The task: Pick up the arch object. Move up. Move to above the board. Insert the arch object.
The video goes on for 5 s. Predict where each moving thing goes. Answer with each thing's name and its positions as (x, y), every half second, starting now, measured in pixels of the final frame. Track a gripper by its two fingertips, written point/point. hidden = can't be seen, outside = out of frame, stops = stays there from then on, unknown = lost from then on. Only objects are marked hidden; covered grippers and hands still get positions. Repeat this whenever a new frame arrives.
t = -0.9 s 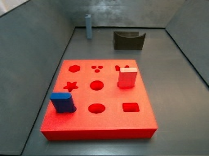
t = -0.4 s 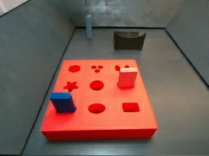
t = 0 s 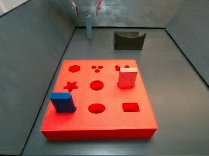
light blue arch peg: (88, 27) (88, 27) (87, 27) (86, 27) (86, 23) (86, 14) (85, 5) hidden hidden hidden hidden
gripper: (97, 15)/(79, 15) (97, 24)/(80, 24) (92, 25)/(84, 26) (92, 25)/(84, 25) (93, 24)/(85, 24) (91, 14)/(83, 14) (91, 2)/(82, 2) outside outside outside outside

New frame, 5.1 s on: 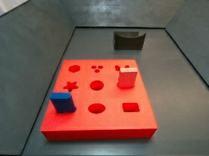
light blue arch peg: hidden hidden hidden (106, 0) (116, 13) (118, 29) (118, 46) (121, 49) (126, 53) (125, 54) (121, 55)
gripper: outside outside outside outside (130, 2)/(114, 0) (126, 32)/(115, 27) (124, 50)/(118, 44) (123, 55)/(120, 48) (126, 56)/(126, 49) (129, 58)/(129, 50) (121, 57)/(122, 50)

